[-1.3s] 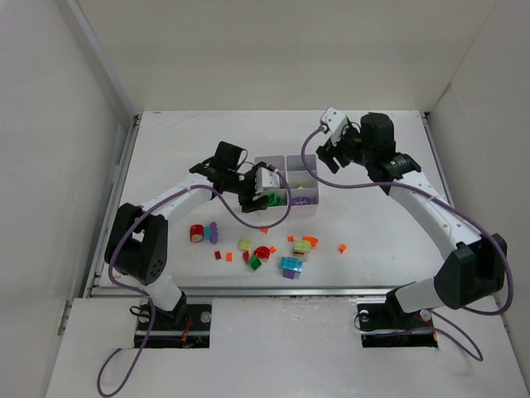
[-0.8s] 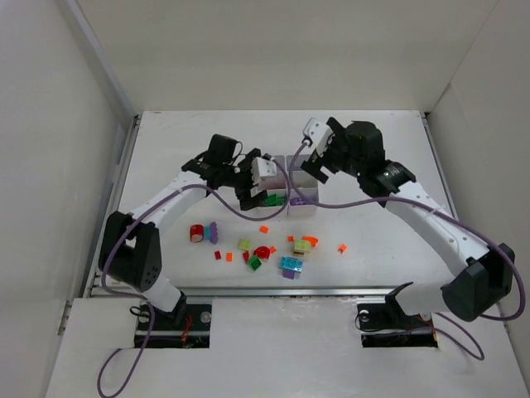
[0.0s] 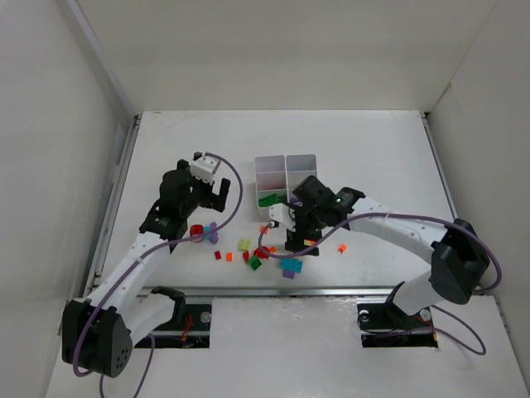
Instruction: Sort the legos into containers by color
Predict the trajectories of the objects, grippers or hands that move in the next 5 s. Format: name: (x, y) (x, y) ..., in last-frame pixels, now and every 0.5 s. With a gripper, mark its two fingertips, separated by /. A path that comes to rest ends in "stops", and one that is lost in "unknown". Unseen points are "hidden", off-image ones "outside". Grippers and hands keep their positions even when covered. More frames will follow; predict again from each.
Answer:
lime green brick: (302, 245) hidden hidden hidden hidden hidden hidden hidden hidden (303, 164) (301, 172)
robot's left gripper: (199, 176)/(228, 190) (197, 180)/(226, 192) (199, 180)/(227, 192) (228, 195)/(242, 217) (255, 185)/(257, 219) (262, 188)/(263, 212) (263, 189)/(264, 199) (260, 181)/(263, 209) (260, 190)/(261, 200) (251, 195)/(254, 204) (243, 189)/(249, 195)
robot's right gripper: (299, 254)/(298, 228) (298, 253)/(299, 236) (299, 249)/(300, 239) (292, 237)/(293, 227) (274, 209)/(275, 198) (263, 202)/(264, 191) (260, 199)/(260, 188) (260, 199)/(260, 188) (260, 199)/(261, 188) (294, 171)/(297, 160) (304, 181)/(306, 172)

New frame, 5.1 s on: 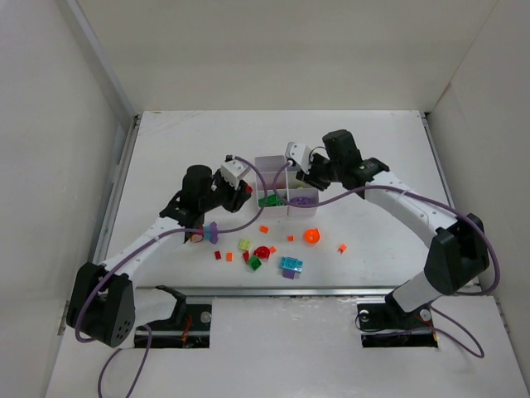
lime green brick: (301, 175) (303, 174) (306, 173) (308, 172) hidden hidden hidden (307, 186) hidden hidden (307, 186)
red square brick: (248, 190) (246, 190) (244, 190) (243, 191) (242, 191) (242, 191) (242, 192) (241, 192) (249, 181) (263, 169) (263, 174)
robot's left gripper: (243, 187)/(250, 193) (238, 191)/(245, 195) (238, 190)/(245, 194) (238, 190)/(245, 194) (238, 190)/(245, 194) (236, 190)/(244, 194) (236, 191)/(244, 195) (236, 191)/(243, 195) (250, 187)/(255, 194) (266, 166)/(268, 176) (266, 171)/(268, 181)
robot's right gripper: (304, 181)/(307, 171) (307, 178)/(310, 169) (312, 175)/(316, 166) (312, 176)/(316, 167) (312, 179)/(315, 169) (304, 190)/(305, 180) (300, 183)/(302, 170) (300, 179)/(304, 156) (291, 175)/(295, 151) (281, 192)/(281, 168) (272, 185)/(272, 166)

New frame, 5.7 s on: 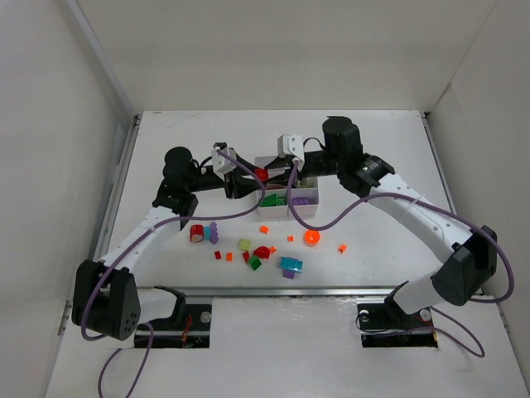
lime green brick: hidden hidden (263, 182) (263, 183) (263, 182) (259, 185) (255, 189) (253, 190) (253, 191) (251, 192) (242, 189)
red square brick: (261, 174) (261, 174) (262, 173) (263, 174) (263, 174) (260, 179) (257, 183) (256, 185) (256, 184) (264, 178) (269, 168)
robot's left gripper: (265, 172)/(267, 182) (264, 166)/(269, 195) (262, 170)/(266, 190) (261, 170)/(266, 191) (262, 175)/(264, 184) (252, 190)/(256, 198) (251, 190)/(255, 198) (254, 185)/(257, 194) (254, 185)/(257, 193) (246, 194)/(249, 202) (235, 188)/(240, 195)
robot's right gripper: (264, 180)/(264, 169) (263, 181)/(263, 170) (265, 178)/(265, 167) (265, 180)/(265, 168) (265, 179)/(265, 168) (268, 172)/(268, 172) (264, 188)/(262, 166) (259, 194)/(254, 176) (259, 190)/(256, 180) (265, 182)/(264, 172) (271, 175)/(271, 166)

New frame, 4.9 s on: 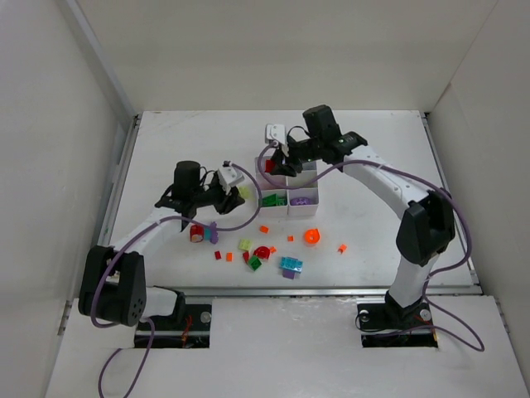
lime green brick: (244, 192) (231, 175) (231, 169) (230, 162) (230, 159) (229, 161) (229, 167) stops
red square brick: (270, 166) (266, 182) (268, 179) (270, 177) hidden hidden hidden hidden hidden hidden hidden
robot's left gripper: (240, 192)/(244, 199) (226, 177)/(232, 181) (224, 173)/(231, 176) (223, 163)/(230, 167) (224, 162)/(232, 166) (224, 164)/(231, 167) (224, 169)/(231, 172) stops
robot's right gripper: (269, 173)/(270, 163) (266, 184)/(268, 175) (268, 181)/(271, 172) (270, 179)/(272, 170) (277, 168)/(281, 159) (287, 167)/(292, 158) (295, 164)/(301, 156) (295, 165)/(300, 156) (292, 172)/(297, 163) (292, 173)/(297, 165) (290, 175)/(295, 166)

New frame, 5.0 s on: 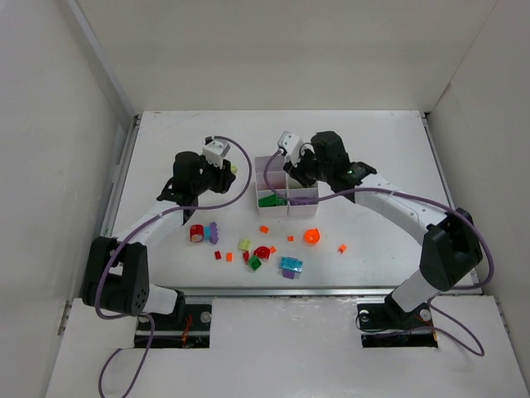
lime green brick: (233, 169) (230, 172) (231, 173) (238, 173) (269, 173) (309, 177) (309, 178) (310, 185) stops
robot's left gripper: (226, 171)/(234, 175) (224, 173)/(232, 177) (224, 174)/(232, 178) (228, 175)/(235, 180) (262, 169)/(266, 177) (305, 172)/(307, 181) (305, 175)/(307, 184) (302, 168)/(308, 184) (283, 162)/(288, 173) (208, 169)/(219, 174) (203, 168)/(215, 173)
robot's right gripper: (290, 175)/(295, 166) (275, 187)/(278, 178) (272, 188)/(277, 171) (276, 175)/(284, 158) (319, 159)/(334, 147) (332, 158)/(350, 148) (332, 161)/(349, 151) (330, 162)/(346, 151) (326, 166)/(341, 152) (285, 242)/(288, 221) (282, 273)/(284, 253)

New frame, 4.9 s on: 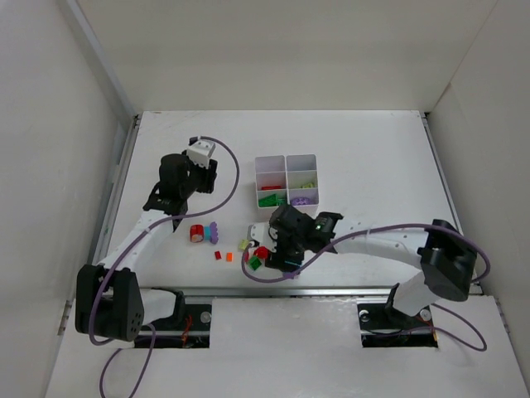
long teal brick: (291, 265) (291, 265) hidden (276, 172) (275, 169) (295, 166) (316, 158) (323, 159) (332, 158) (318, 159) (302, 160)
purple square brick: (288, 273) (289, 271) (284, 225) hidden hidden hidden (262, 171) (260, 169) (258, 168) (254, 165) (252, 165)
robot's left gripper: (203, 168)/(215, 173) (208, 173)/(219, 178) (229, 179)/(239, 191) (257, 156)/(265, 180) (265, 163)/(268, 171) (259, 164)/(264, 173) (256, 162)/(261, 170) (253, 163)/(258, 170) (252, 162)/(257, 170) (251, 162)/(256, 169) (245, 161)/(251, 168)
robot's right gripper: (282, 271)/(283, 250) (282, 268)/(283, 258) (277, 219)/(281, 210) (265, 165)/(270, 159) (261, 161)/(266, 155) (284, 156)/(290, 151) (306, 148)/(314, 143) (312, 150)/(320, 144) (321, 148)/(329, 143) (318, 151)/(325, 144) (297, 162)/(299, 153)

